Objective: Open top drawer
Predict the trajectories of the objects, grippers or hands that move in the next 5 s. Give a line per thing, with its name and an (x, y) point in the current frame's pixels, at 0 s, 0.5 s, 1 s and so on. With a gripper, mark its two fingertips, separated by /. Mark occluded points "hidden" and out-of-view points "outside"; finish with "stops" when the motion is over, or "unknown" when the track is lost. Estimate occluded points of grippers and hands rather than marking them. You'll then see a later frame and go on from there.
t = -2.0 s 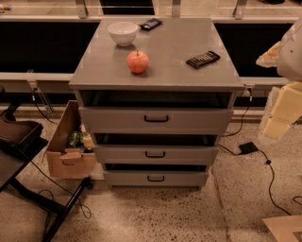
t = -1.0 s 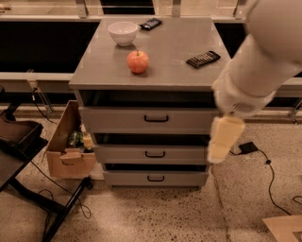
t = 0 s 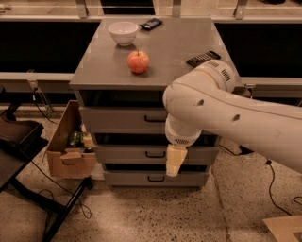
grey top drawer: (156, 113) (156, 113) (156, 113) (156, 114) (157, 115) (157, 116) (156, 119) stops
robot gripper: (172, 174)/(175, 117) (166, 163)/(170, 112) (168, 147)/(173, 100) (171, 143)/(175, 103) (174, 139)/(177, 106) (177, 133)/(179, 110) (179, 124)/(179, 118) (179, 127)/(179, 118) (175, 142)/(178, 113) (172, 151)/(177, 106) (173, 151)/(178, 112)

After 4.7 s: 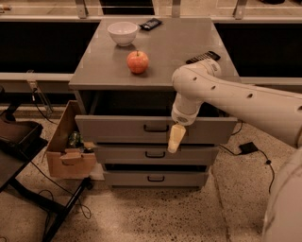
grey top drawer: (156, 119) (157, 122) (156, 125) (156, 128) (156, 129) (156, 130) (156, 132) (156, 135) (156, 136) stops
robot gripper: (172, 151)/(177, 106) (174, 151)/(178, 114) (176, 145)/(178, 124) (178, 143)/(179, 130) (178, 143)/(179, 132) (178, 145)/(179, 135) (180, 149)/(180, 141) (181, 153)/(181, 146) (182, 156)/(182, 149) (183, 159)/(183, 153) (183, 160)/(183, 154)

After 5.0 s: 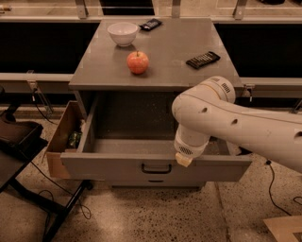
robot gripper: (183, 160)/(183, 154) (181, 163)/(182, 152) (178, 173)/(182, 146) (176, 186)/(182, 136) (181, 203)/(187, 157) (192, 222)/(194, 193) (202, 240)/(202, 229) (186, 218)/(187, 192) (172, 208)/(173, 132) (175, 181)/(177, 118) (181, 177)/(183, 116)

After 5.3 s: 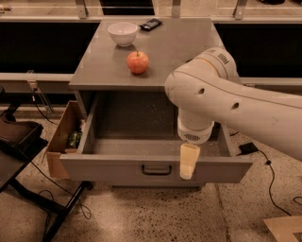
grey top drawer: (156, 139) (156, 139) (156, 139) (156, 139) (156, 143) (156, 148) (156, 153) (156, 155) (156, 159) stops
robot gripper: (186, 177)/(187, 117) (182, 187)/(185, 127) (179, 197)/(183, 138) (178, 200)/(183, 145) (181, 200)/(185, 159) (184, 197)/(187, 170) (187, 194)/(188, 180) (190, 196)/(190, 188) (192, 205)/(192, 196) (191, 207)/(192, 195) (189, 212)/(192, 192)

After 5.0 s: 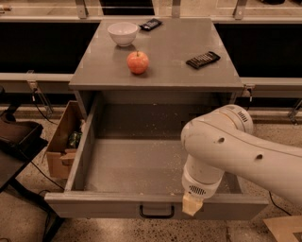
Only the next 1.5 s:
robot gripper: (189, 212)/(192, 192) (190, 221)/(194, 164) (225, 204)/(226, 124) (260, 184)/(256, 94)

